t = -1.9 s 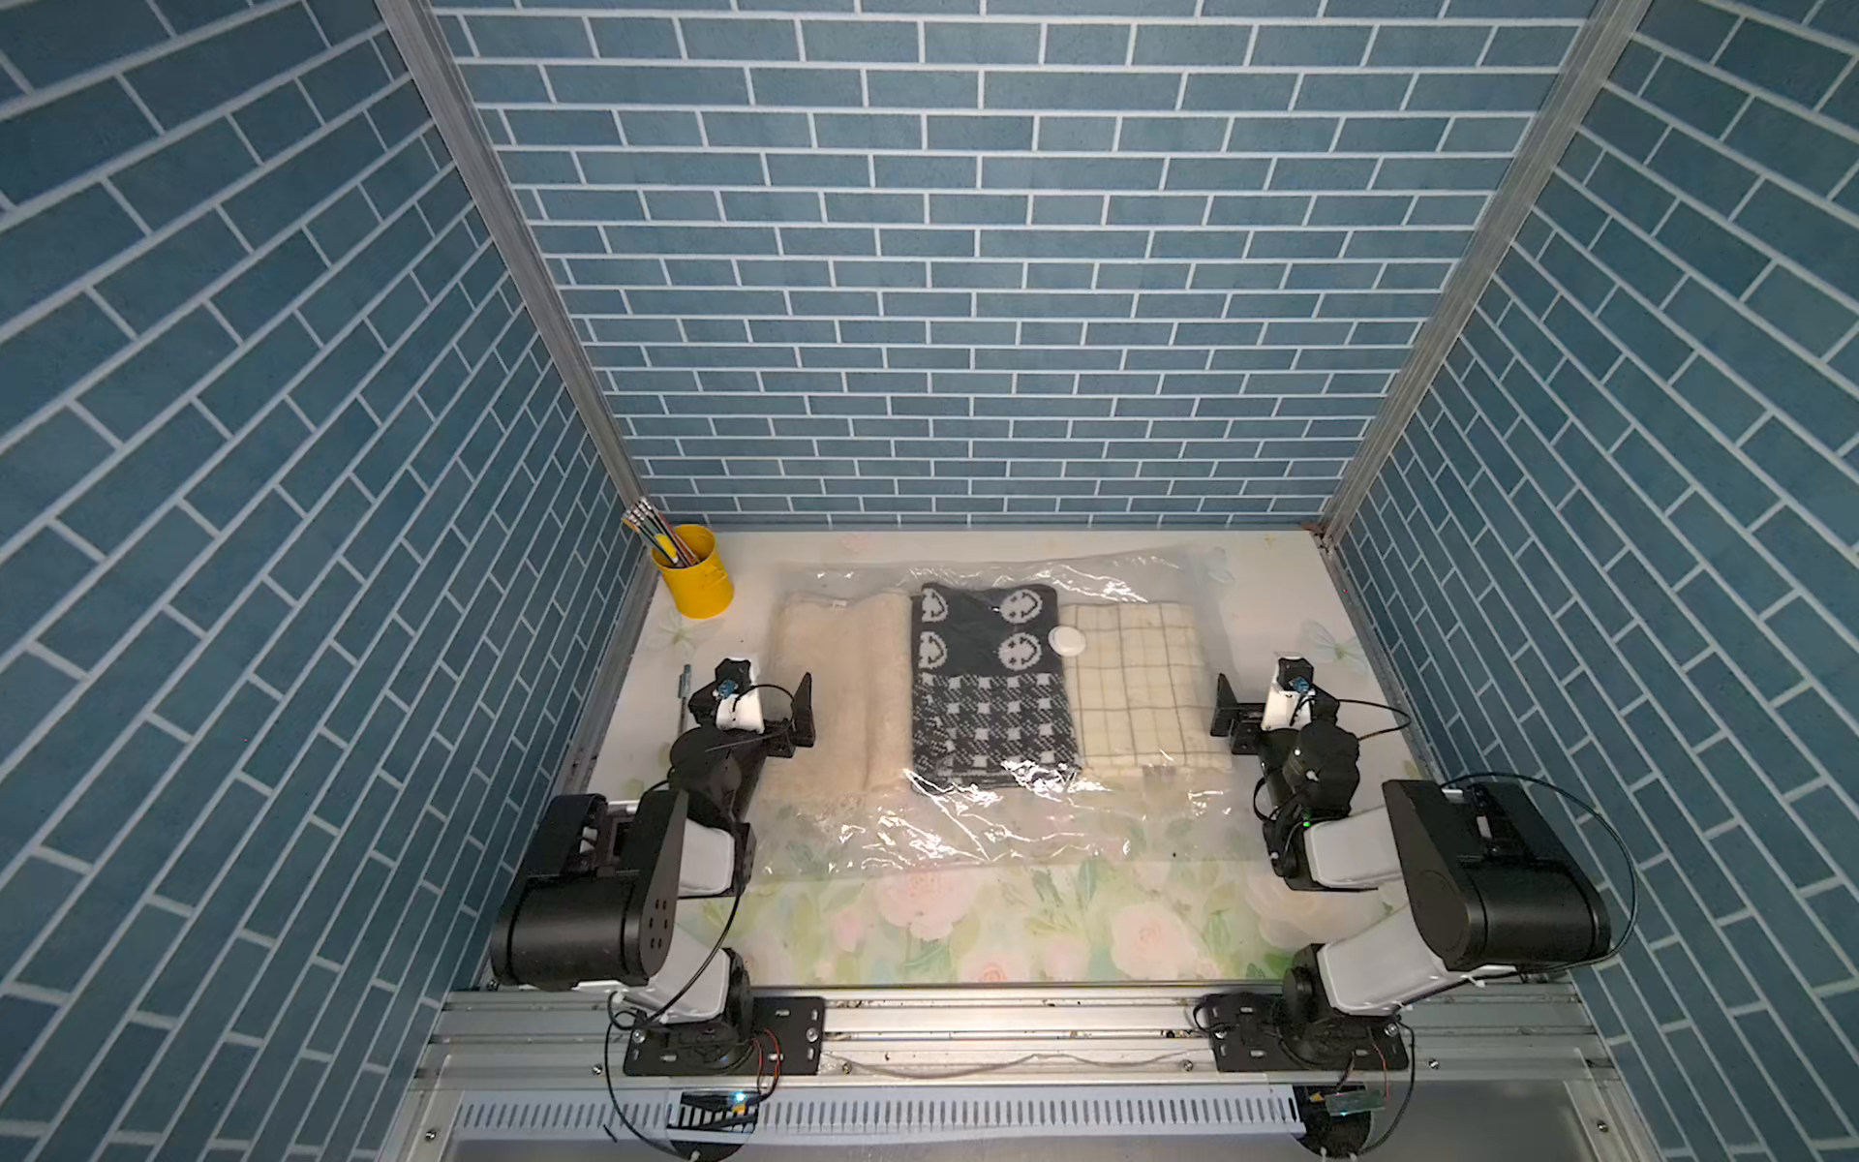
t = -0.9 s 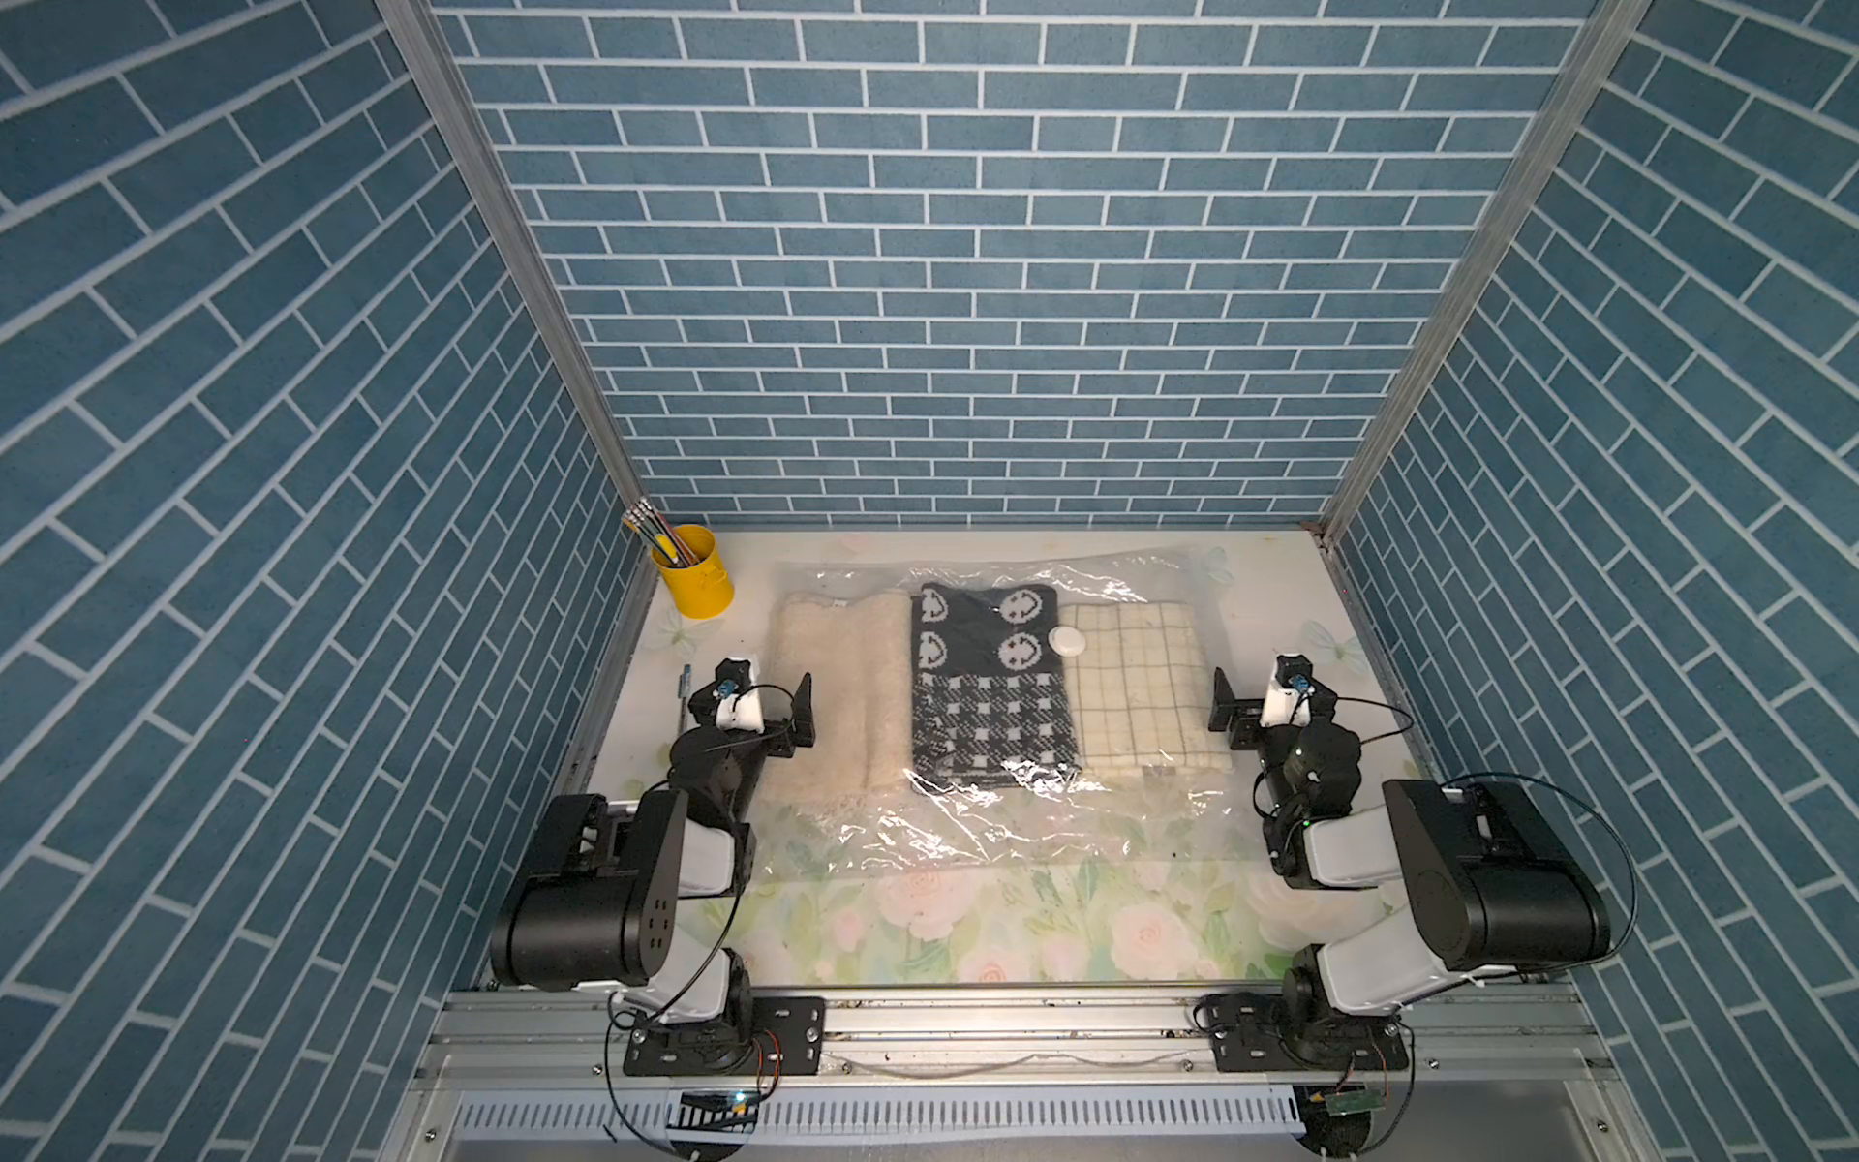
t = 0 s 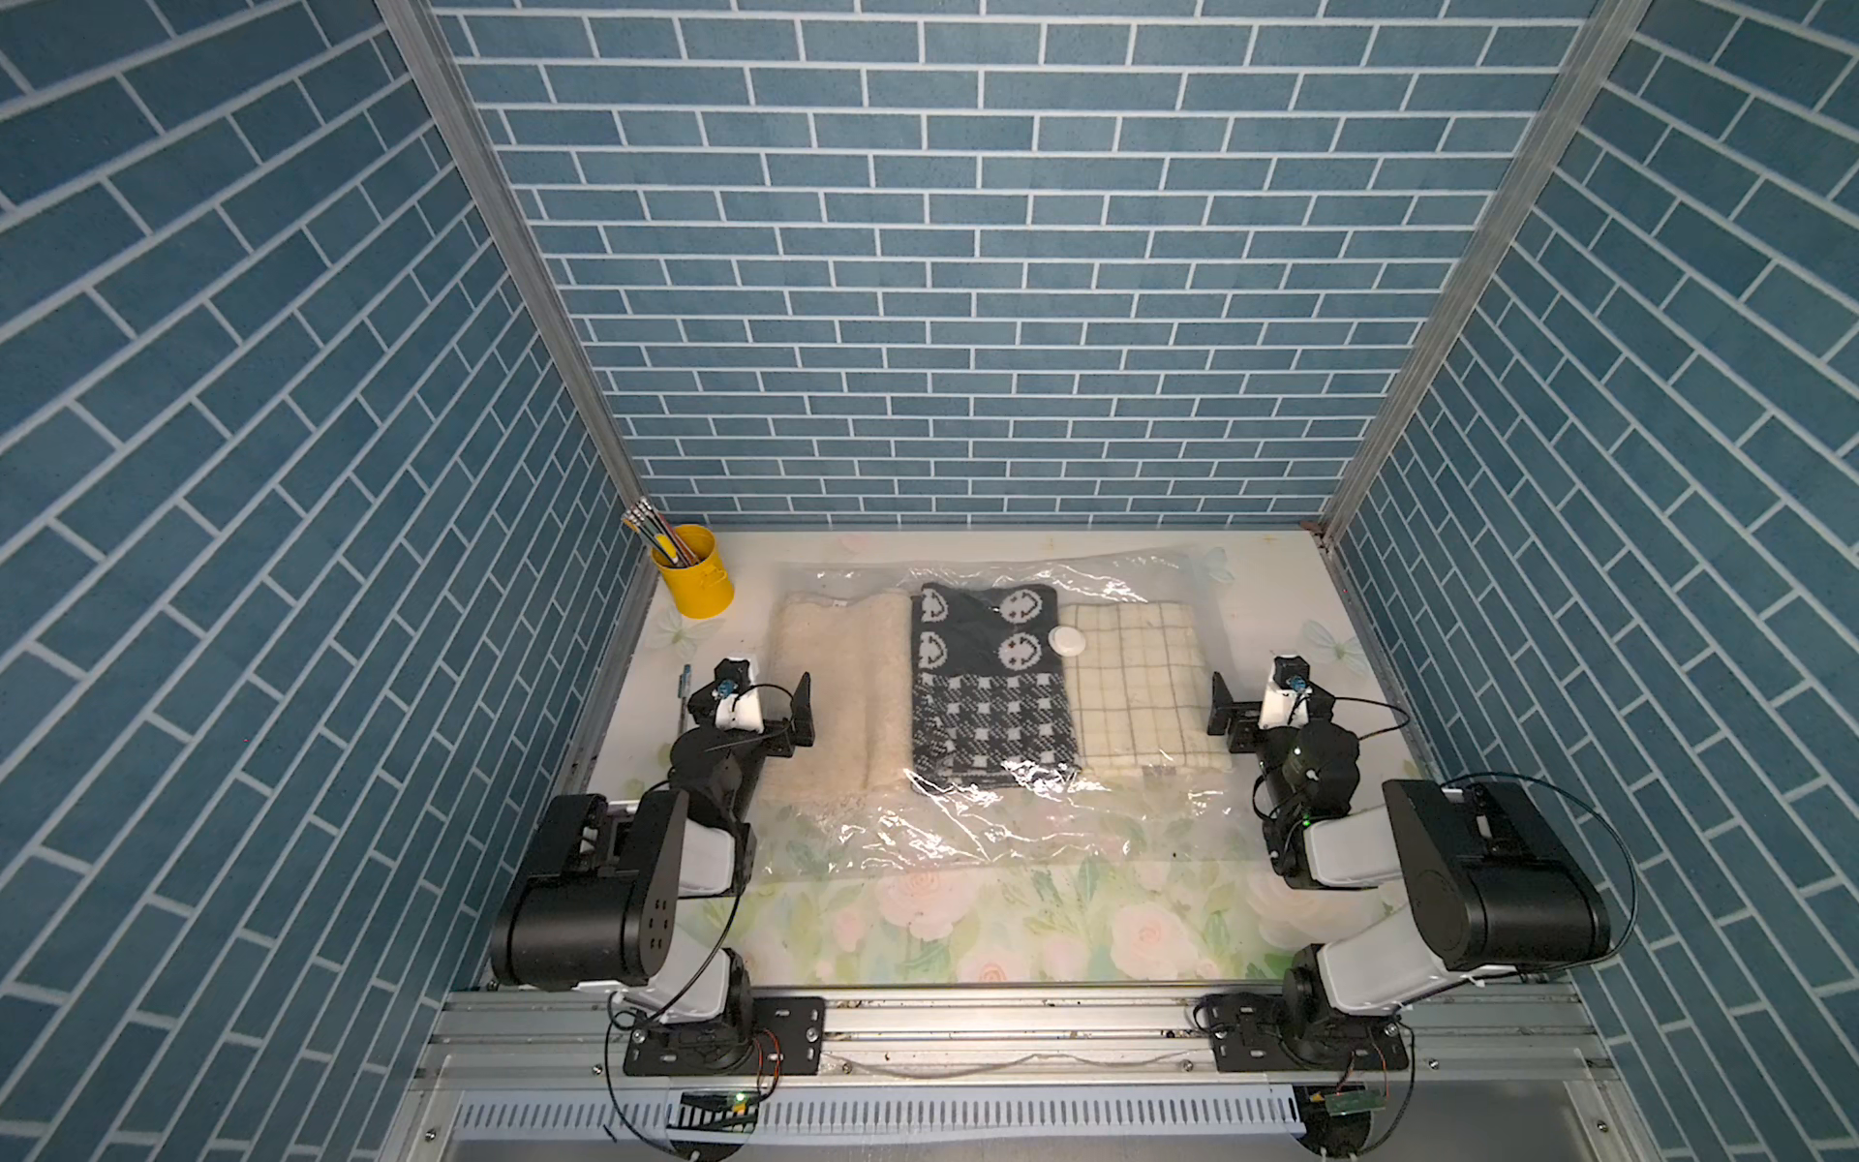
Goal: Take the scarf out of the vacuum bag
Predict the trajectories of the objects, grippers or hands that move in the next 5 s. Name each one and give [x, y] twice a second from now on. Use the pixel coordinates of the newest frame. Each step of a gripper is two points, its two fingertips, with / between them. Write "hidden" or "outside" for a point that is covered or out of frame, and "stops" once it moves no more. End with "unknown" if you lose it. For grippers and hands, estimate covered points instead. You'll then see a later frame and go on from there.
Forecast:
robot's left gripper: [738, 672]/[808, 678] [663, 639]/[739, 611] [697, 646]/[765, 599] [760, 635]/[830, 602] [774, 628]/[848, 601] [828, 601]/[902, 589] [988, 576]/[1053, 572] [1054, 587]/[1096, 585] [1040, 615]/[1083, 609] [1032, 629]/[1072, 623] [1022, 635]/[1061, 629]
robot's right gripper: [1218, 676]/[1291, 674] [1248, 614]/[1329, 625] [1221, 613]/[1297, 630] [1253, 621]/[1327, 653] [1276, 620]/[1344, 660] [1257, 610]/[1329, 645] [1238, 625]/[1305, 652] [1231, 666]/[1291, 696] [1216, 657]/[1263, 687] [1204, 643]/[1239, 669] [1203, 626]/[1231, 652]

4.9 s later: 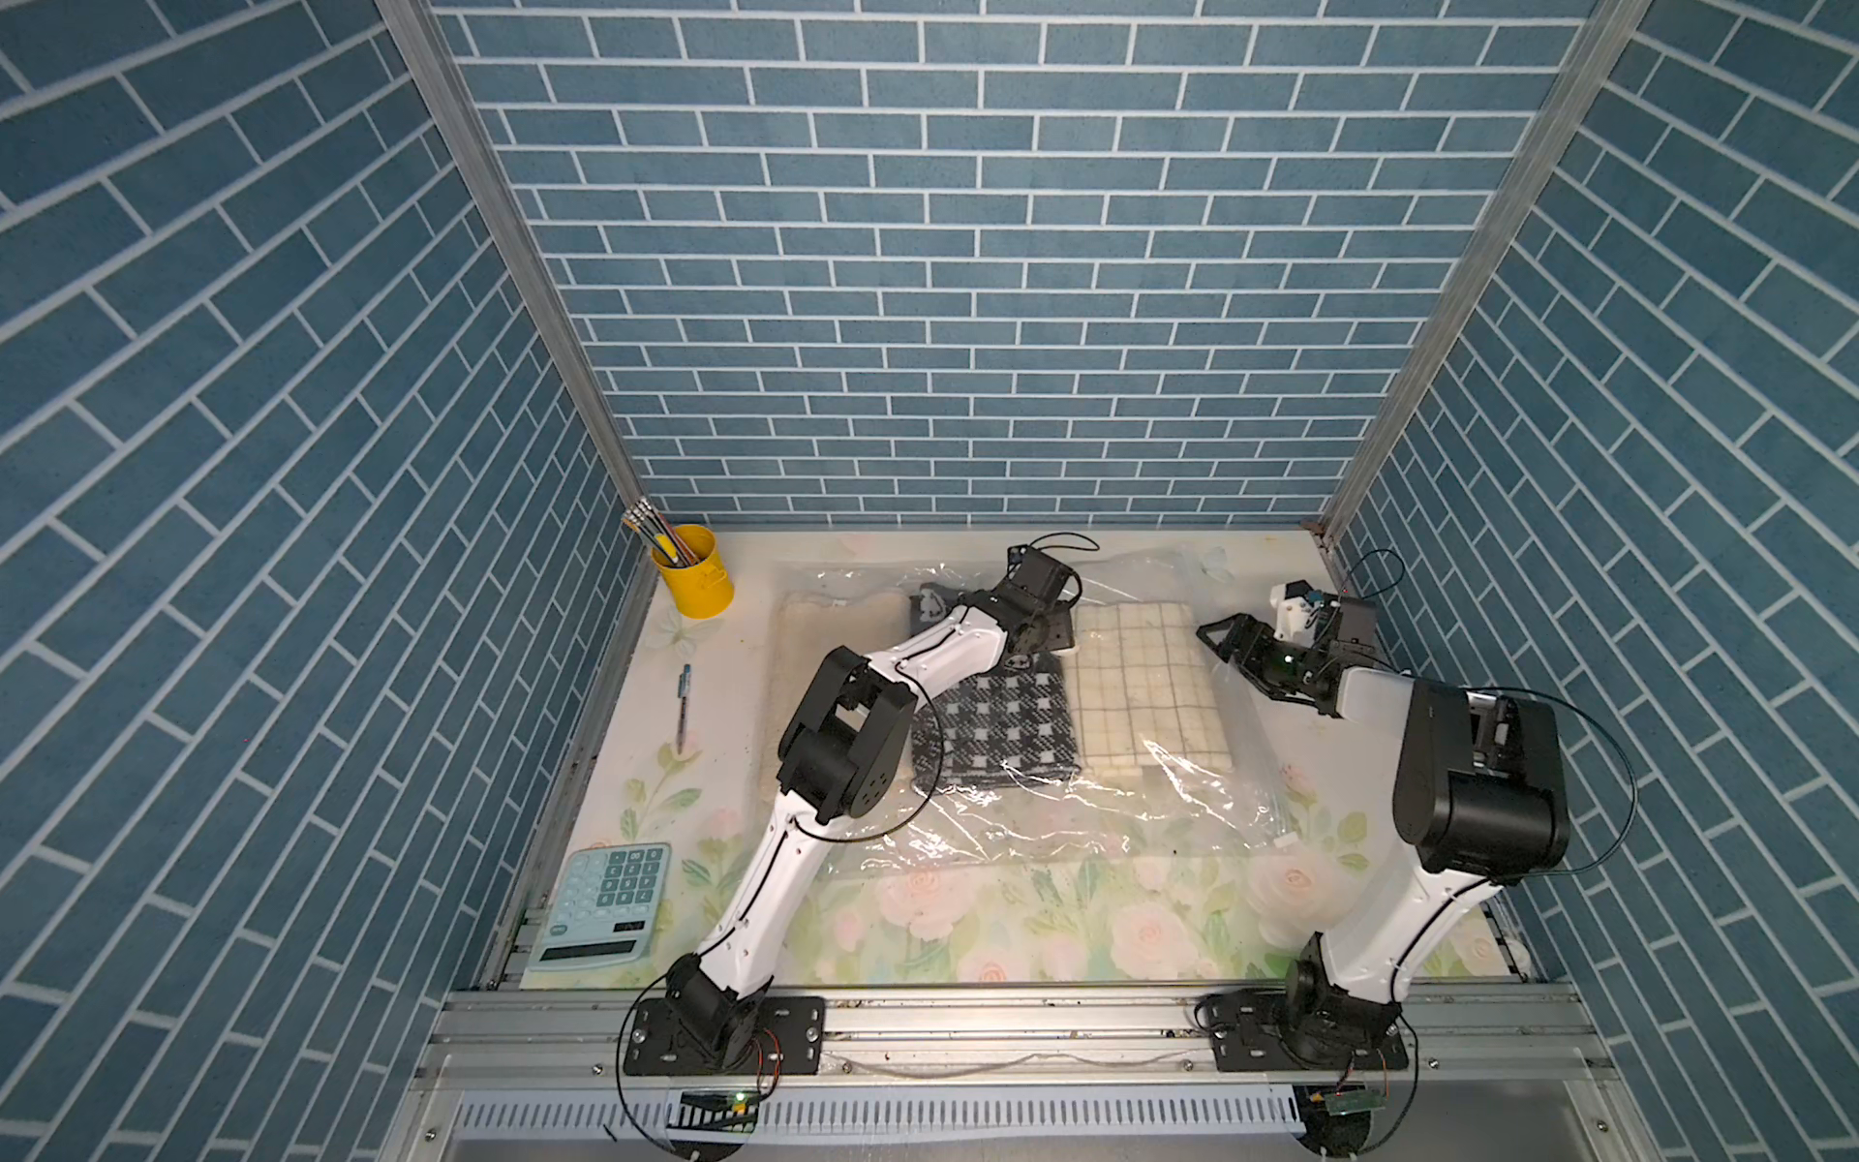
robot's right gripper: [1200, 631]/[1230, 656] [1210, 610]/[1232, 634] [1214, 597]/[1216, 621] [1274, 604]/[1277, 633] [1260, 658]/[1260, 659] [1227, 668]/[1227, 669] [1193, 654]/[1209, 671] [1159, 654]/[1190, 682] [1124, 671]/[1150, 693] [1115, 700]/[1118, 704] [1154, 697]/[1159, 702]

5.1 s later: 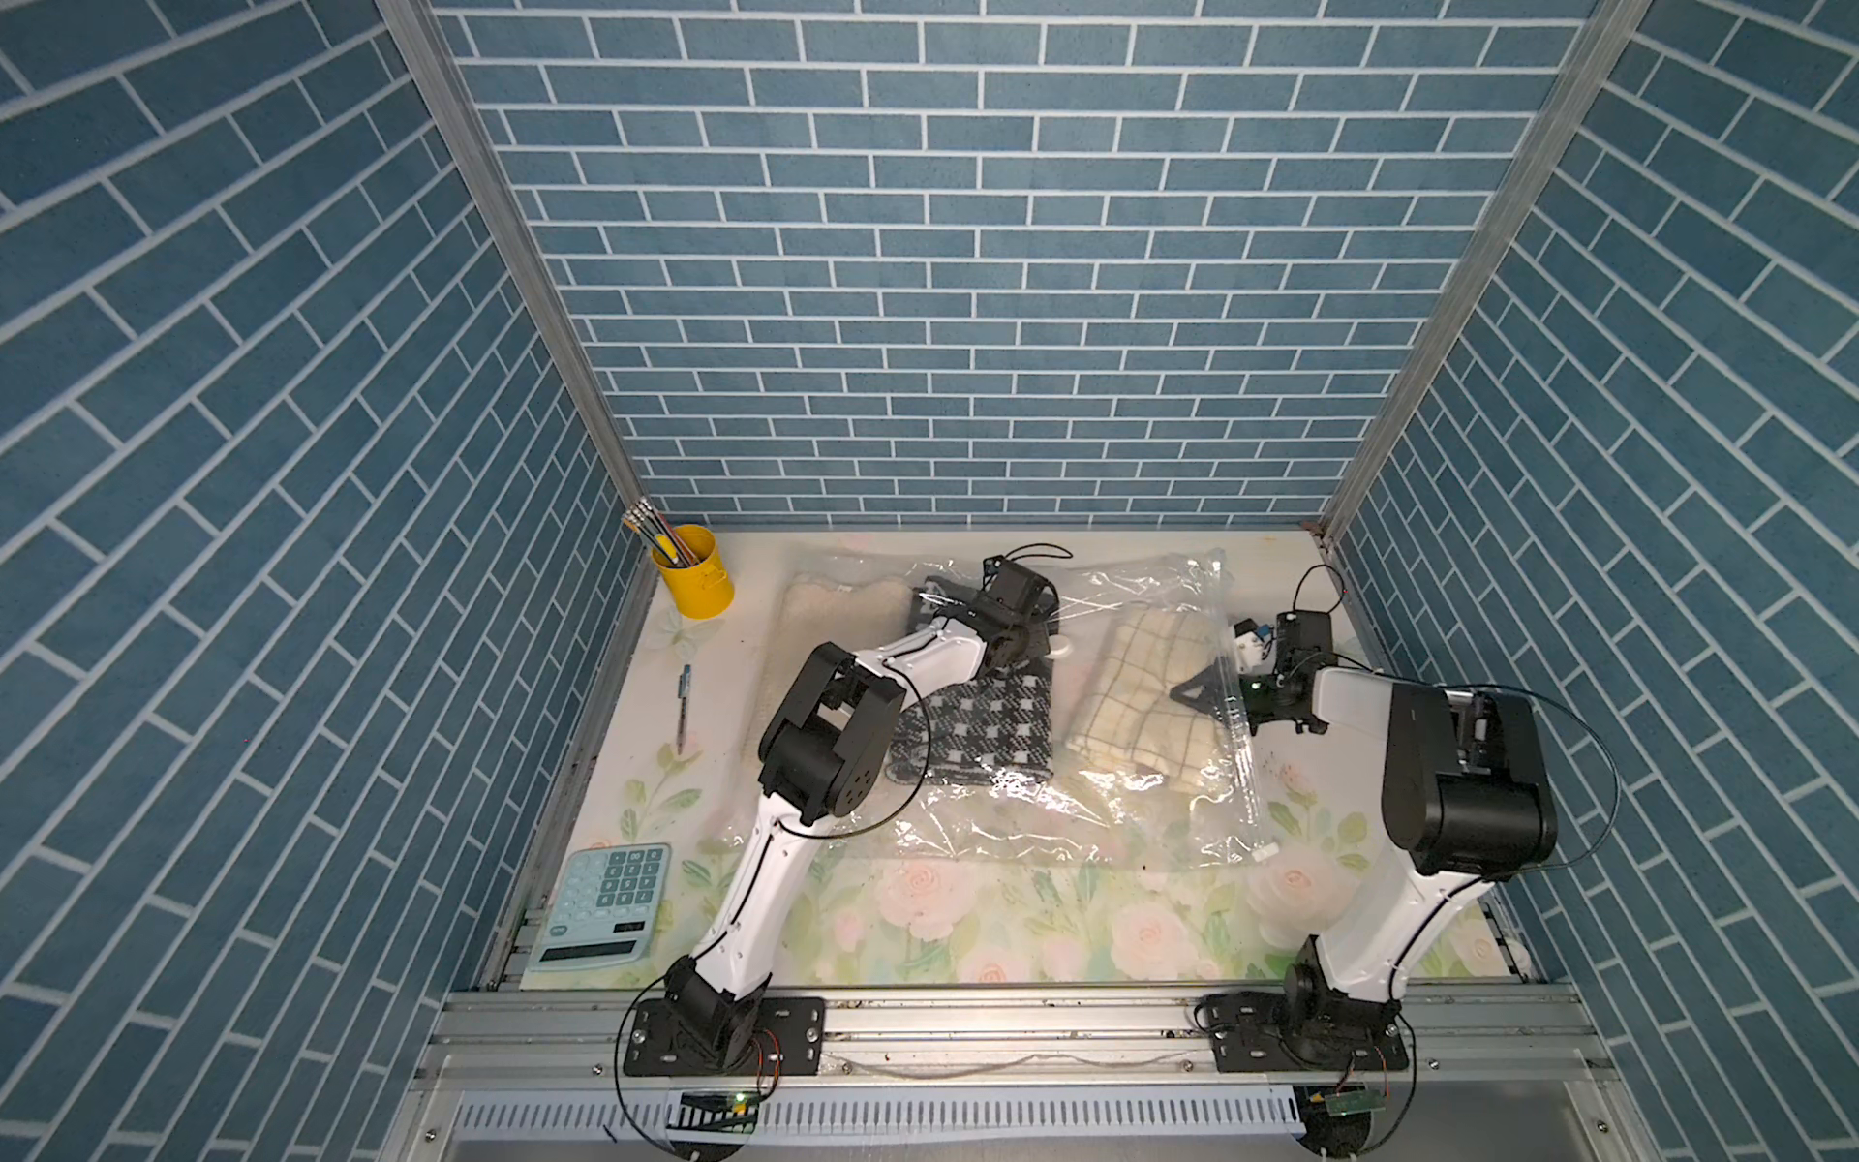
cream plaid scarf: [1150, 697] [1242, 688] [1301, 658] [1328, 618] [1316, 609] [1303, 591] [1296, 604] [1293, 611] [1286, 606] stops
robot's right gripper: [1174, 694]/[1180, 699] [1262, 691]/[1271, 697] [1313, 657]/[1322, 665] [1336, 601]/[1343, 610] [1295, 582]/[1300, 590] [1293, 562]/[1303, 567] [1305, 588]/[1316, 590] [1284, 602]/[1295, 602] [1282, 602]/[1293, 601] [1246, 607]/[1256, 605] [1269, 604]/[1335, 594]

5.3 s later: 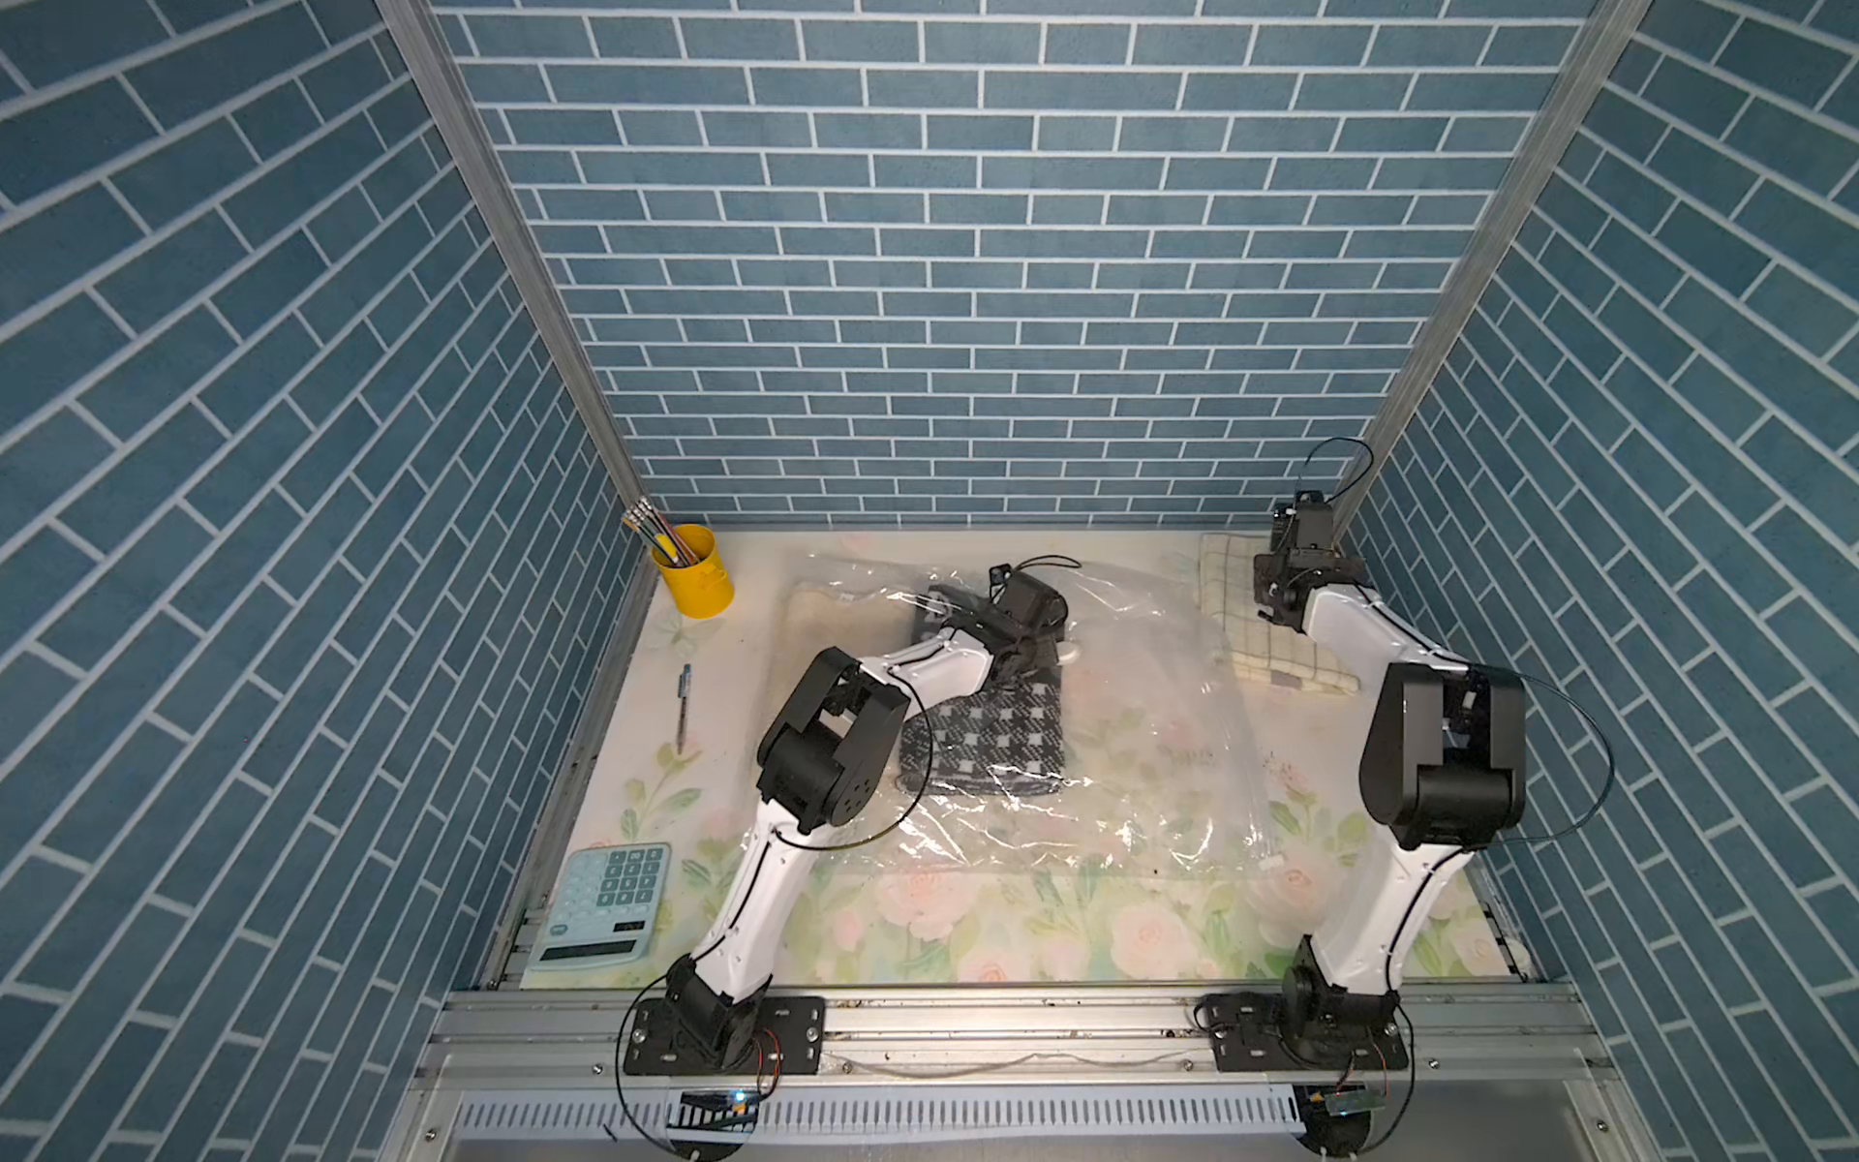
robot's left gripper: [1030, 649]/[1040, 647] [1014, 659]/[1024, 657] [1017, 649]/[1017, 649] [997, 642]/[1020, 640] [982, 664]/[1001, 663] [978, 663]/[998, 662] [976, 652]/[1000, 651] [976, 652]/[1001, 651] [984, 655]/[1012, 654] [1043, 640]/[1085, 644] [1099, 634]/[1145, 645]
robot's right gripper: [1284, 576]/[1348, 579] [1232, 620]/[1284, 626] [1247, 713]/[1292, 727] [1220, 739]/[1261, 759] [1209, 714]/[1241, 734] [1197, 700]/[1221, 719] [1198, 701]/[1225, 723] [1195, 709]/[1223, 731] [1196, 695]/[1197, 695] [1139, 686]/[1140, 686] [1112, 671]/[1113, 671]

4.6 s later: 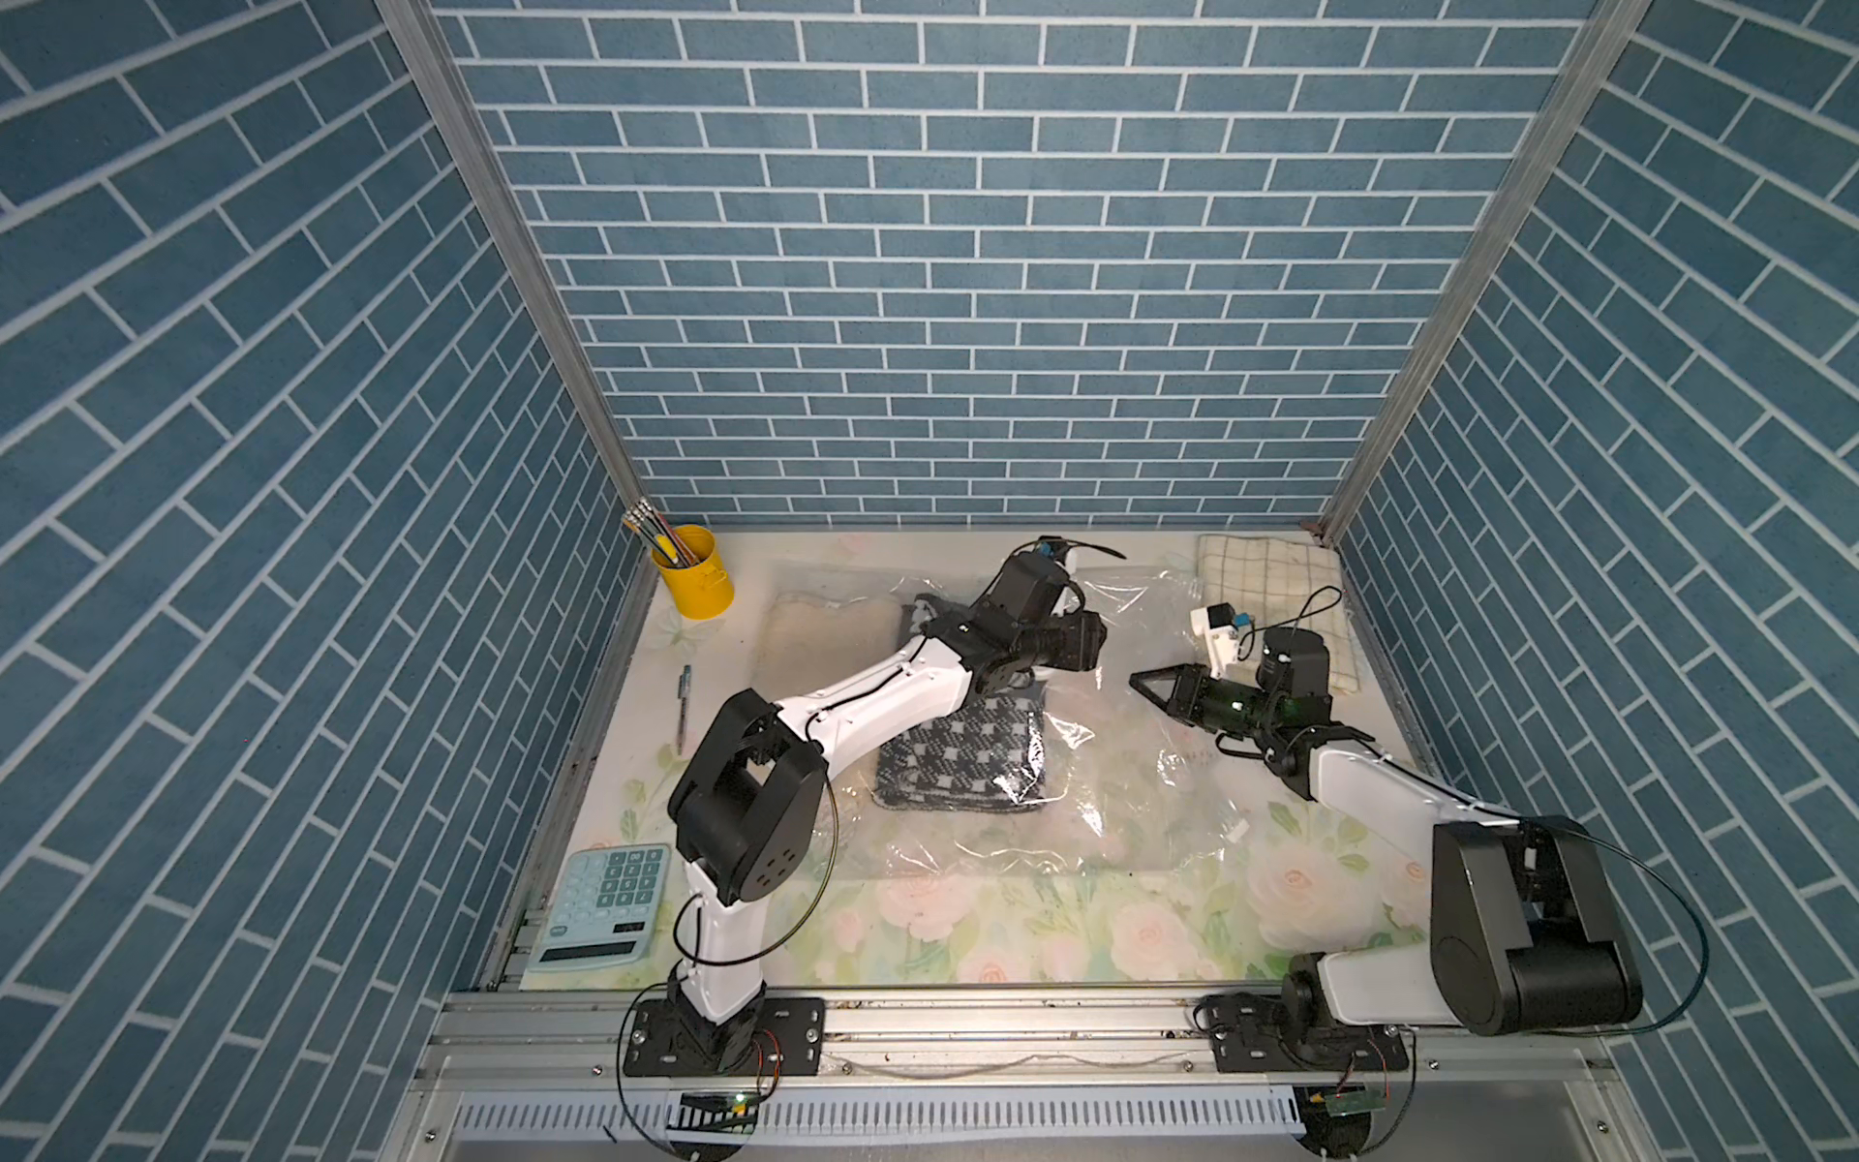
robot's left gripper: [1061, 627]/[1104, 633] [1099, 637]/[1146, 649] [1071, 639]/[1120, 651] [1065, 635]/[1113, 646] [1069, 660]/[1116, 673] [1137, 614]/[1187, 625] [1138, 655]/[1188, 668] [1140, 674]/[1180, 686] [1149, 690]/[1150, 691] [1163, 638]/[1164, 638] [1168, 643]/[1169, 644]
robot's right gripper: [1131, 679]/[1131, 679] [1114, 674]/[1119, 676] [1210, 681]/[1233, 689] [1259, 730]/[1260, 731] [1207, 708]/[1208, 708] [1169, 712]/[1170, 712] [1162, 706]/[1162, 706] [1141, 715]/[1142, 715] [1175, 706]/[1176, 706] [1119, 703]/[1130, 707] [1071, 725]/[1087, 732]

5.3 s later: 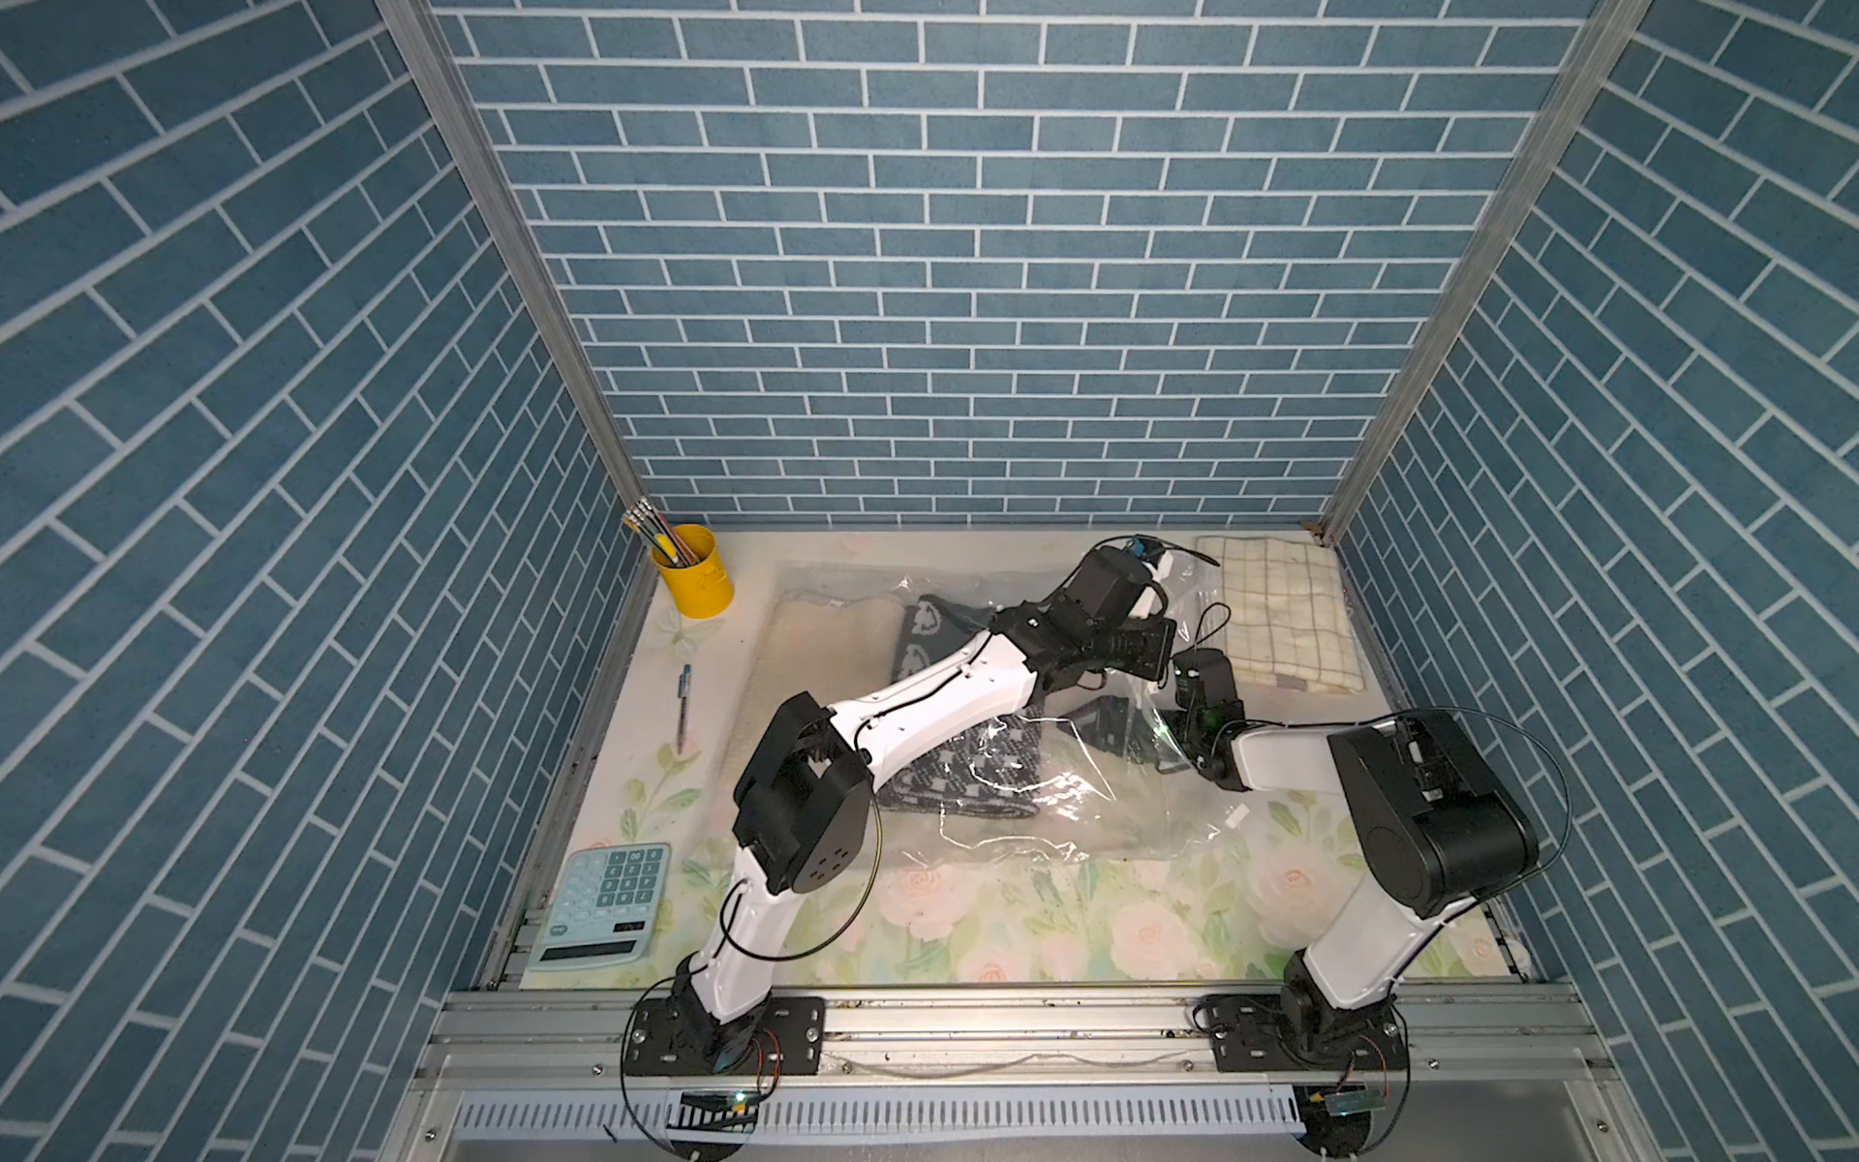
black and white patterned scarf: [967, 706] [965, 711] [964, 712] [961, 713] [959, 715] [962, 716] [973, 719] [1000, 725] [1025, 728] [1039, 730] [1045, 731]
robot's right gripper: [1058, 723]/[1080, 733] [1031, 724]/[1060, 734] [1009, 715]/[1035, 724] [983, 698]/[998, 709] [982, 710]/[986, 716] [987, 717]/[988, 719] [1020, 720]/[1023, 722] [1039, 721]/[1042, 722] [1072, 726]/[1075, 727] [1098, 720]/[1101, 721] [1106, 721]/[1108, 723]

